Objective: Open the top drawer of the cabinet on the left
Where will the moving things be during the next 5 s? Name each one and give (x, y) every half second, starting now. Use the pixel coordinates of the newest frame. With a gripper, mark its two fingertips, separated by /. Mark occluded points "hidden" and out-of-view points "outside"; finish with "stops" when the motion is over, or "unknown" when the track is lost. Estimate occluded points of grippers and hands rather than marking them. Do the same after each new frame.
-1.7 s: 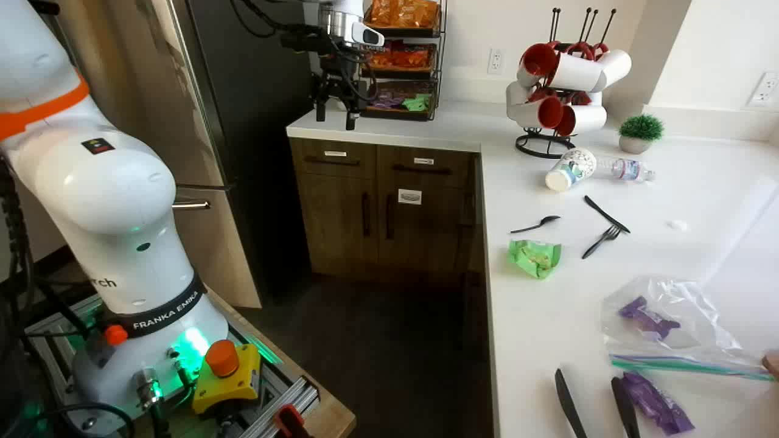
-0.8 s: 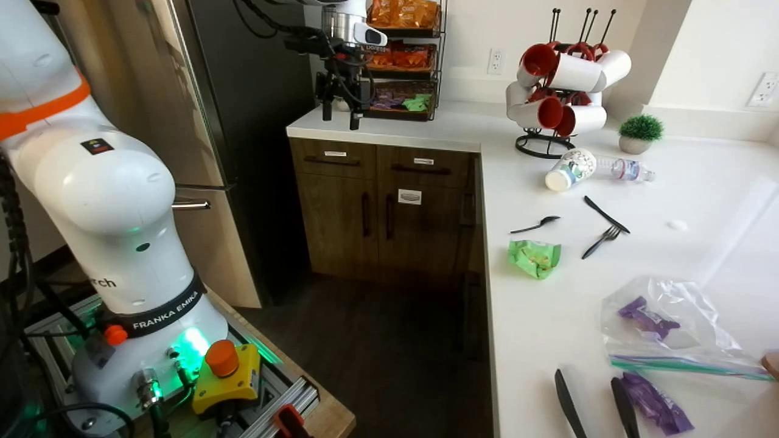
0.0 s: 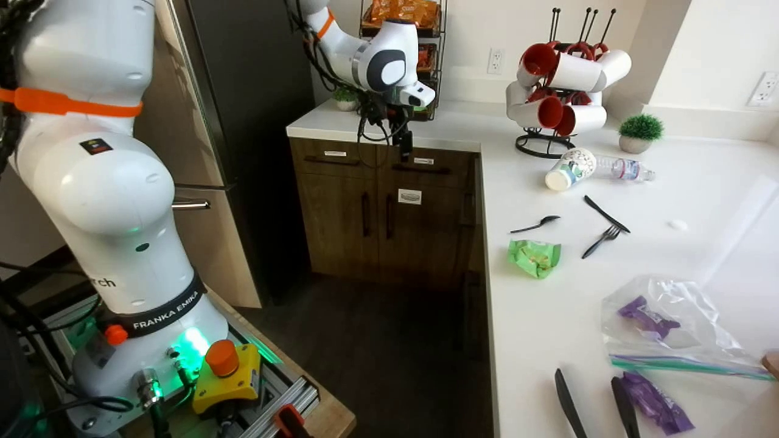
gripper: (405, 161)/(396, 146) (416, 155)/(410, 139) (417, 156)/(412, 139) (419, 163)/(415, 145) (417, 173)/(415, 155) (419, 179)/(417, 160) (421, 183)/(420, 164) (422, 183)/(422, 164) (421, 189)/(422, 170) (425, 191)/(427, 172) (427, 192)/(430, 174)

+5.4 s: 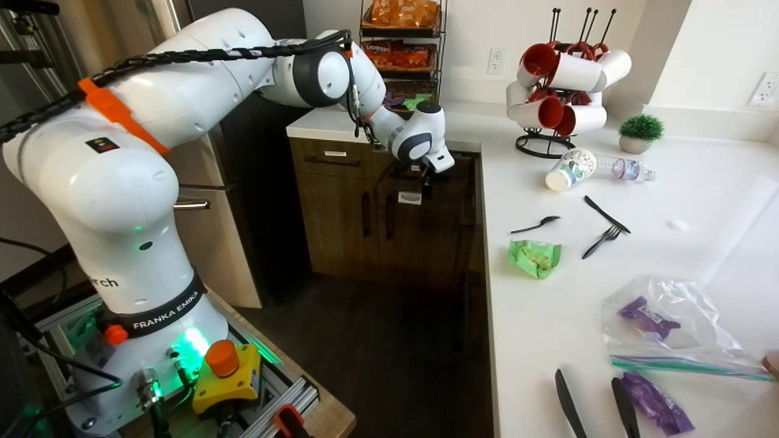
gripper: (429, 199)/(434, 181) (428, 198)/(433, 180) (424, 171)/(423, 150) (422, 151)/(410, 132) (422, 150)/(406, 133) (413, 145)/(400, 139) (413, 141)/(412, 141) (414, 150)/(413, 150) (411, 160)/(411, 160) stops

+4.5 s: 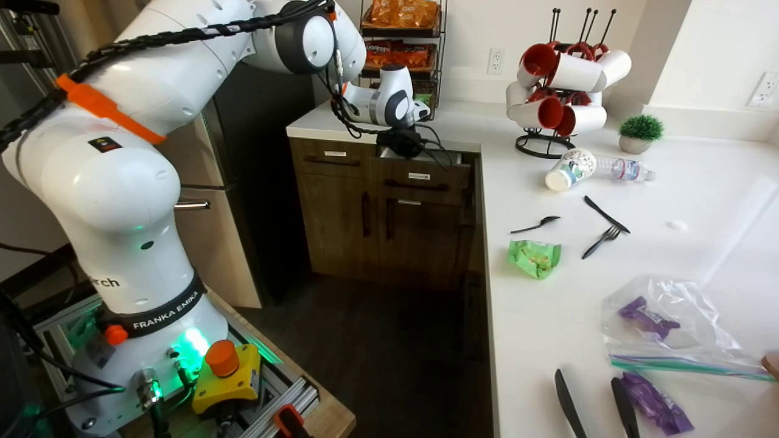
gripper: (411, 164)/(411, 164) (407, 163)/(407, 163) (407, 163)/(407, 163) (411, 161)/(411, 161) (424, 153)/(424, 153) (445, 154)/(445, 154) (453, 174)/(453, 174) (460, 184)/(460, 184) (468, 198)/(468, 198) (476, 201)/(475, 201) (478, 201)/(478, 201)

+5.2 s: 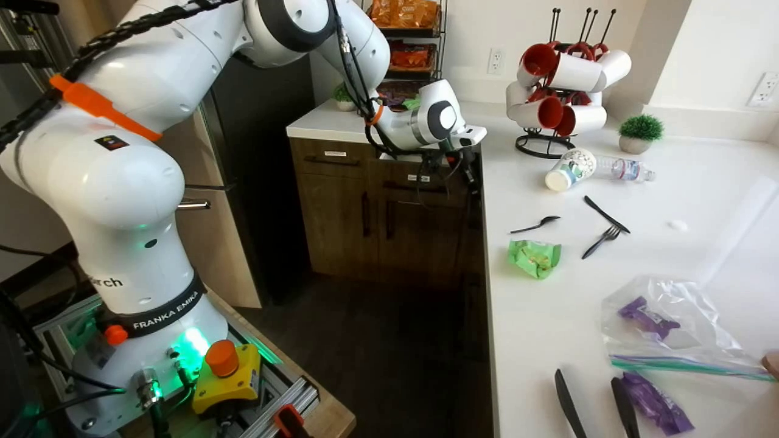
gripper: (478, 199)/(478, 199) (467, 165)/(467, 165) (443, 154)/(442, 154) (438, 152)/(438, 152) (419, 152)/(419, 152) (414, 159)/(414, 159) (412, 164)/(412, 164) (409, 162)/(409, 162) (411, 161)/(411, 161) (416, 152)/(416, 152) (408, 163)/(408, 163)

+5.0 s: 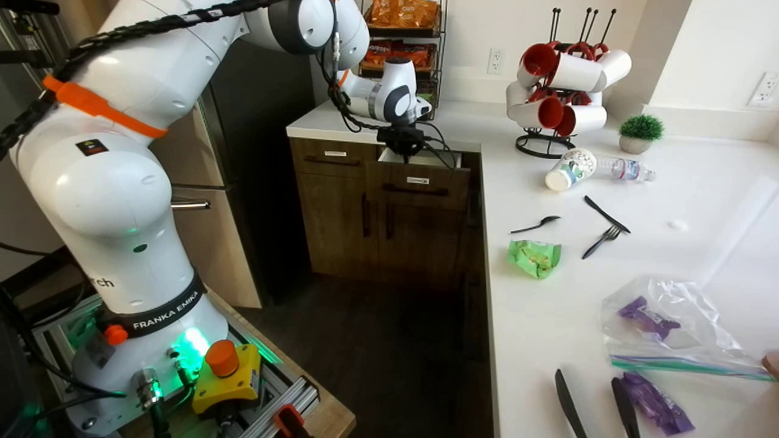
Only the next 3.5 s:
wooden drawer with white interior: (419, 178) (419, 178) (417, 182) (415, 186) (413, 190) stops
gripper: (408, 163)/(408, 163) (407, 167)/(407, 167) (403, 173)/(403, 173) (398, 183)/(398, 183) (393, 190)/(392, 190) (397, 180)/(396, 180) (419, 135)/(409, 133) (426, 114)/(406, 108)

